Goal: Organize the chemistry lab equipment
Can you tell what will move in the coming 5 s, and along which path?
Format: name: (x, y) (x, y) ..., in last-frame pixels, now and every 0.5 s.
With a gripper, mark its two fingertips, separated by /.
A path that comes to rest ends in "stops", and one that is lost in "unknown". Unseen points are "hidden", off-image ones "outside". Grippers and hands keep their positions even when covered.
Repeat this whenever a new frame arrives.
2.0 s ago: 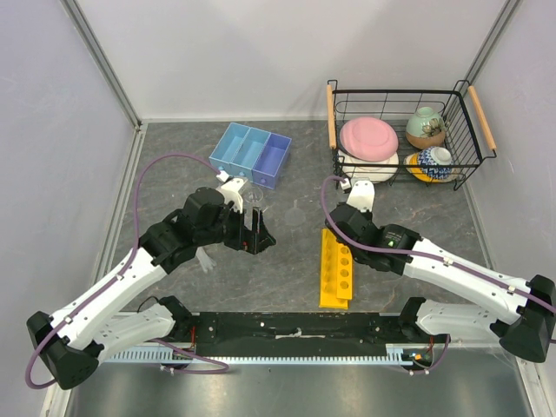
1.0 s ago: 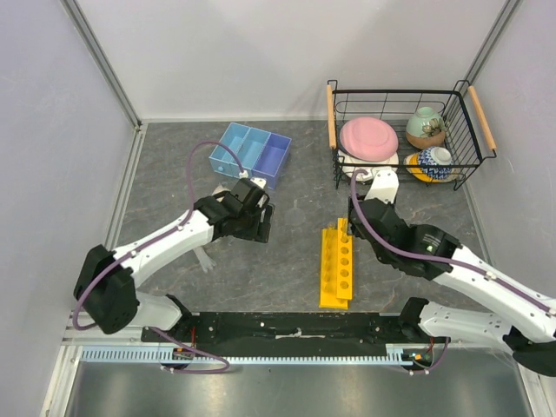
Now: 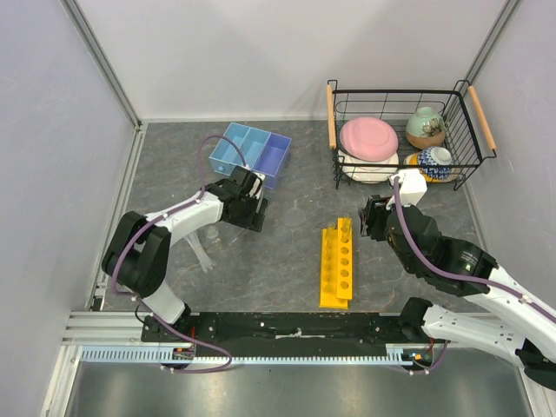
glass test tube: (249, 223) (249, 223) (262, 229) (265, 249) (278, 248) (294, 246) (294, 250) (291, 253) (291, 254) (293, 252) (317, 246)
robot's left gripper: (239, 223)/(260, 229) (240, 227)/(255, 232) (251, 235)/(255, 237) (260, 253)/(264, 255) (281, 256)/(284, 258) (292, 253)/(292, 255) (292, 258)/(291, 260) (290, 259)/(289, 261) (290, 258)/(289, 261) (289, 261)/(287, 263) (288, 250)/(288, 264)
robot's right gripper: (361, 209)/(381, 207) (358, 208)/(378, 206) (359, 211)/(378, 209) (361, 220)/(380, 217) (347, 231)/(364, 226) (318, 236)/(333, 229) (301, 231)/(314, 224) (296, 226)/(306, 220) (297, 229)/(303, 224) (299, 230)/(302, 228) (307, 227)/(310, 225)

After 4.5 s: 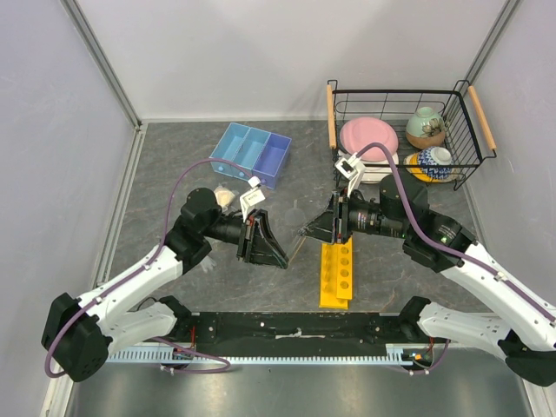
glass test tube: (293, 252) (319, 245) (346, 238) (359, 241) (354, 236) stops
robot's left gripper: (289, 261)/(287, 264) (288, 247)/(289, 261) (268, 228)/(285, 240) stops
robot's right gripper: (299, 230)/(302, 228) (308, 226)/(312, 224) (355, 215)/(360, 213) (365, 223)/(371, 221) (357, 217)/(363, 216) (355, 216)/(360, 215) (353, 214)/(359, 212) stops

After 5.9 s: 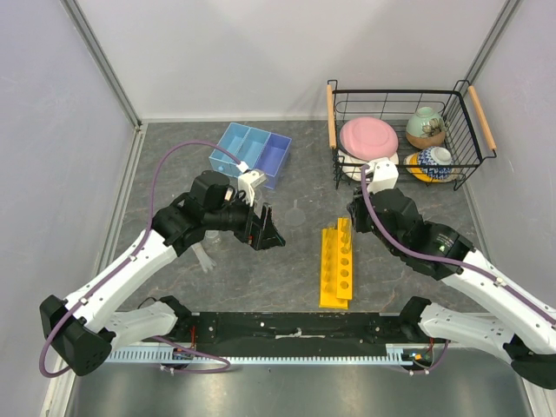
glass test tube: (346, 227) (346, 227) (346, 227) (346, 227) (346, 225) (340, 223) hidden hidden hidden (334, 223) (336, 223)
robot's left gripper: (267, 229)/(284, 241) (267, 229)/(284, 241) (267, 229)/(284, 242) (267, 229)/(284, 242) (263, 230)/(280, 243) (258, 233)/(276, 246) (258, 233)/(275, 247) (258, 233)/(275, 247) (260, 234)/(278, 247) (276, 251)/(295, 259) (291, 263)/(309, 273)
robot's right gripper: (350, 205)/(356, 203) (348, 208)/(354, 206) (348, 210)/(354, 208) (350, 219)/(356, 218) (351, 224)/(357, 223) (343, 224)/(349, 223) (334, 227)/(340, 226) (334, 229)/(347, 228) (329, 216)/(354, 213) (338, 215)/(367, 209) (349, 225)/(378, 219)

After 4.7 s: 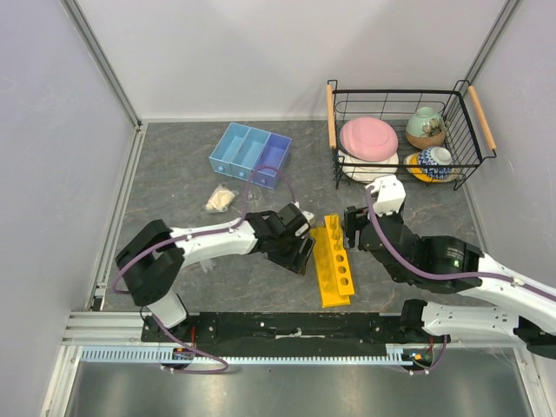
yellow test tube rack: (332, 262) (336, 261) (343, 260) (366, 255) (388, 250) (395, 248) (391, 249) (385, 251) stops
robot's left gripper: (285, 264)/(303, 272) (294, 262)/(312, 272) (307, 260)/(326, 268) (337, 250)/(355, 259) (364, 241)/(382, 249) (378, 238)/(396, 245) (361, 245)/(379, 254) (359, 245)/(374, 254) (362, 248)/(370, 253) (355, 244)/(370, 255) (360, 231)/(375, 242)
robot's right gripper: (343, 221)/(372, 214) (351, 227)/(379, 221) (349, 230)/(377, 223) (358, 229)/(386, 223) (372, 227)/(401, 223) (373, 226)/(403, 222) (369, 225)/(399, 221) stops

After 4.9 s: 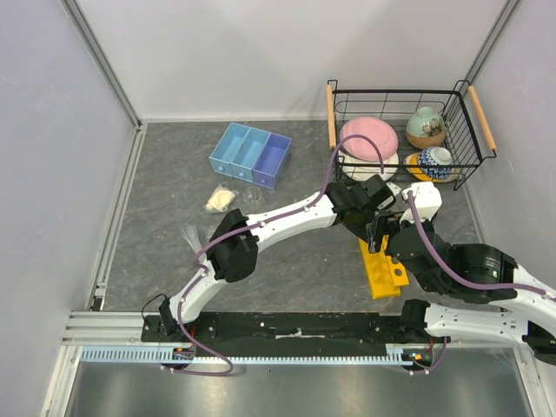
blue three-compartment organizer: (250, 155) (250, 155) (250, 155) (250, 155) (250, 155) (250, 155) (246, 163) (244, 175) (261, 193) (287, 208) (288, 209)
small bag of cream-coloured material: (221, 199) (221, 199) (221, 199) (221, 199) (221, 199) (221, 199) (221, 205) (223, 214) (232, 232) (239, 245) (240, 246)
clear glass flask: (253, 195) (253, 195) hidden (253, 195) (253, 195) (253, 195) (253, 199) (254, 205) (261, 224) (271, 239) (271, 241)
robot's left gripper: (360, 233)/(375, 243) (332, 208)/(350, 220) (244, 204)/(265, 208) (232, 162)/(252, 160) (228, 138)/(246, 134) (232, 152)/(249, 149) (234, 173)/(245, 171) (233, 193)/(233, 193) (250, 211)/(250, 211) (275, 225)/(275, 225) (271, 222)/(290, 226)
robot's right gripper: (368, 225)/(398, 221) (357, 218)/(387, 212) (290, 191)/(322, 181) (279, 174)/(308, 168) (295, 192)/(323, 186) (290, 197)/(317, 189) (289, 203)/(315, 195) (288, 215)/(314, 207) (292, 226)/(318, 217) (303, 231)/(330, 222) (313, 222)/(343, 216)

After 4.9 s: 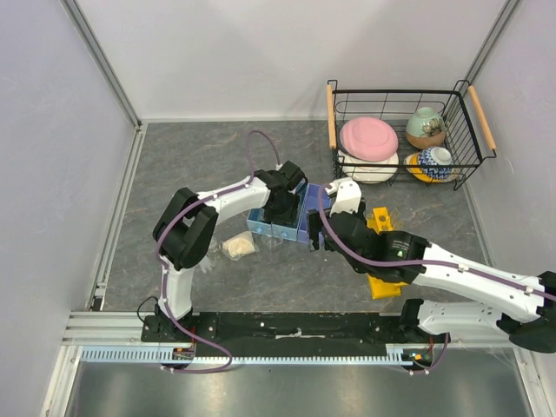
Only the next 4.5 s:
clear plastic funnel: hidden (333, 224) (333, 224) (333, 224) (335, 220) (329, 204) (298, 221) (263, 209) (257, 197) (257, 202)
robot's left gripper: (273, 225)/(289, 228) (245, 194)/(266, 194) (229, 177)/(252, 177) (229, 194)/(251, 194) (231, 195)/(253, 195) (234, 197)/(256, 198) stops
robot's right gripper: (310, 227)/(340, 219) (327, 206)/(352, 206) (328, 210)/(345, 210) (336, 212)/(341, 212) (341, 208)/(341, 208) (337, 186)/(337, 186) (307, 203)/(307, 203) (276, 192)/(276, 192) (270, 182)/(270, 182) (268, 188)/(268, 188)

